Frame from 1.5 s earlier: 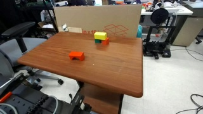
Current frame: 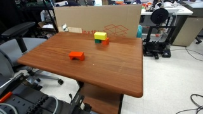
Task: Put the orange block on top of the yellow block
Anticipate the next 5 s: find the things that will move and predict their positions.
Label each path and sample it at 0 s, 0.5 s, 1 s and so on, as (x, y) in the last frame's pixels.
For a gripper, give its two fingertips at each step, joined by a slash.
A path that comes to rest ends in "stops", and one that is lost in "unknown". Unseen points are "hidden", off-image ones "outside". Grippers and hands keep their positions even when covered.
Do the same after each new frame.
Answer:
orange arch block: (77, 56) (77, 56) (77, 56) (77, 56) (77, 56) (77, 56) (77, 55) (85, 41) (90, 28) (96, 24) (101, 28)
gripper: outside (76, 24)/(50, 25) (81, 48)/(61, 46) (81, 53)/(63, 52) (84, 54)/(66, 54) (84, 55)/(68, 55) (83, 56)/(70, 57) (92, 41)/(78, 42) (97, 26)/(83, 28) (102, 23)/(89, 25) (108, 27)/(95, 28)

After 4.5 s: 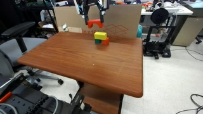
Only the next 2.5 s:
orange arch block: (95, 24) (101, 27) (100, 29) stops
gripper: (102, 23)/(89, 25) (107, 27)/(95, 28) (106, 29)/(95, 30) (106, 30)/(95, 31) (109, 27)/(92, 29) (119, 11)/(98, 14)

